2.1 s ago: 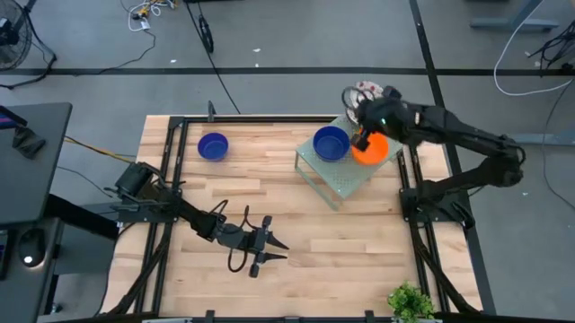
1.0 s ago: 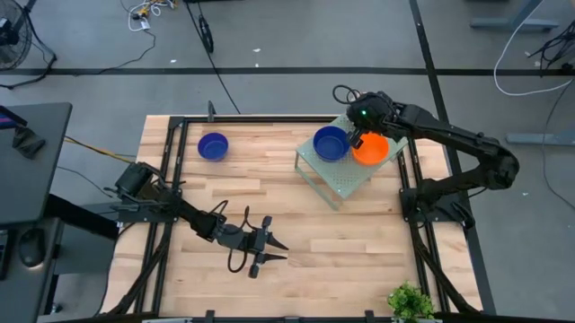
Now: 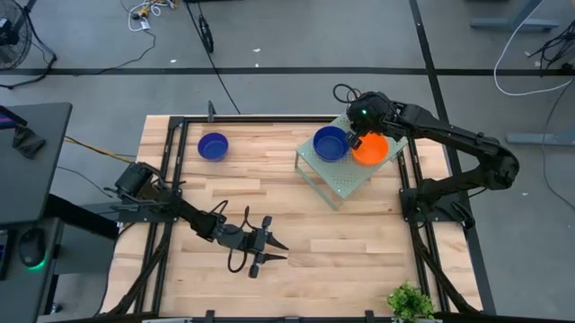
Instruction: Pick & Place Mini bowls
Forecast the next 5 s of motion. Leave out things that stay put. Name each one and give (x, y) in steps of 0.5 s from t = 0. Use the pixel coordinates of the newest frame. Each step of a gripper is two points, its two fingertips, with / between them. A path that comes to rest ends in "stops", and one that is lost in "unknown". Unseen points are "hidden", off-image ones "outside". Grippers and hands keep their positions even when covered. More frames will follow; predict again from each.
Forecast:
blue mini bowl: (213, 147) (213, 147) (213, 147) (213, 147) (213, 147) (213, 147) (213, 147) hidden hidden (232, 195) (263, 255)
robot's left gripper: (288, 250)/(286, 258) (288, 250)/(286, 258) (288, 250)/(286, 258) (288, 250)/(286, 258) (275, 222)/(275, 230) (234, 167)/(238, 172) (214, 150)/(224, 158) (218, 155)/(225, 161) (226, 164)/(229, 168) (244, 207)/(244, 207) (257, 273)/(256, 273)
robot's right gripper: (352, 121)/(355, 116) (349, 123)/(353, 118) (357, 115)/(357, 115) (359, 115)/(360, 115) (333, 183)/(333, 183) (325, 281)/(325, 281) (318, 289)/(318, 289) (318, 289)/(318, 289) (318, 289)/(318, 288) (312, 277)/(312, 277) (294, 282)/(291, 271)

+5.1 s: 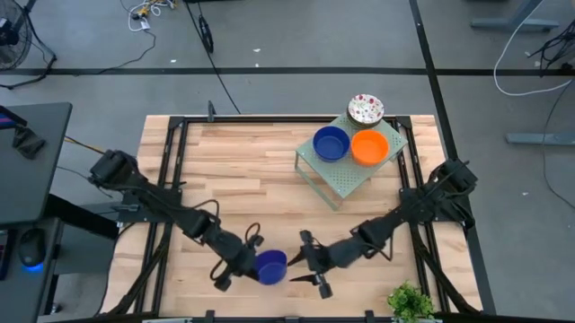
blue mini bowl: (270, 267) (279, 270) (289, 272) (299, 275) (314, 213) (328, 144) (332, 136) (332, 140) stops
robot's left gripper: (259, 279)/(258, 279) (267, 286)/(267, 287) (270, 282)/(270, 283) (271, 262)/(266, 273) (267, 242)/(265, 253) (265, 234)/(264, 245) stops
robot's right gripper: (290, 281)/(286, 267) (293, 286)/(287, 273) (293, 281)/(291, 278) (309, 293)/(308, 292) (318, 249)/(318, 249) (323, 156)/(323, 156) (325, 152)/(325, 152) (326, 153)/(326, 153) (324, 154)/(324, 153) (319, 158)/(322, 149) (320, 228)/(319, 219)

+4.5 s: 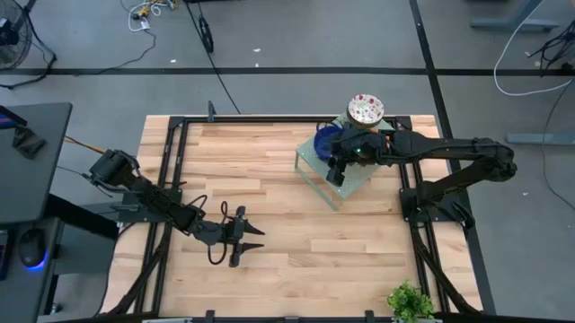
robot's right gripper: (319, 158)/(322, 149) (320, 228)/(319, 219) (351, 215)/(349, 211) (361, 218)/(359, 214) (370, 212)/(368, 208) (366, 198)/(366, 195) (365, 194)/(364, 190) (361, 192)/(360, 189) (363, 199)/(362, 196) stops

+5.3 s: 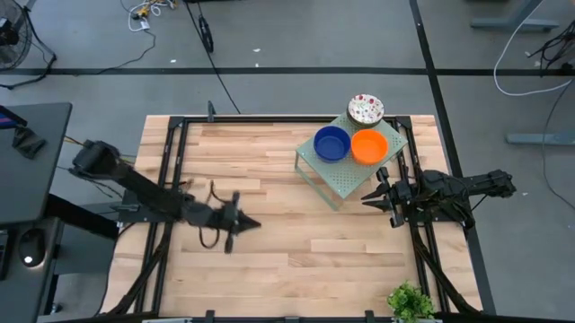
robot's left gripper: (262, 228)/(262, 228) (235, 194)/(235, 194) (225, 189)/(225, 189) (224, 182)/(224, 182) (224, 189)/(224, 190) stops

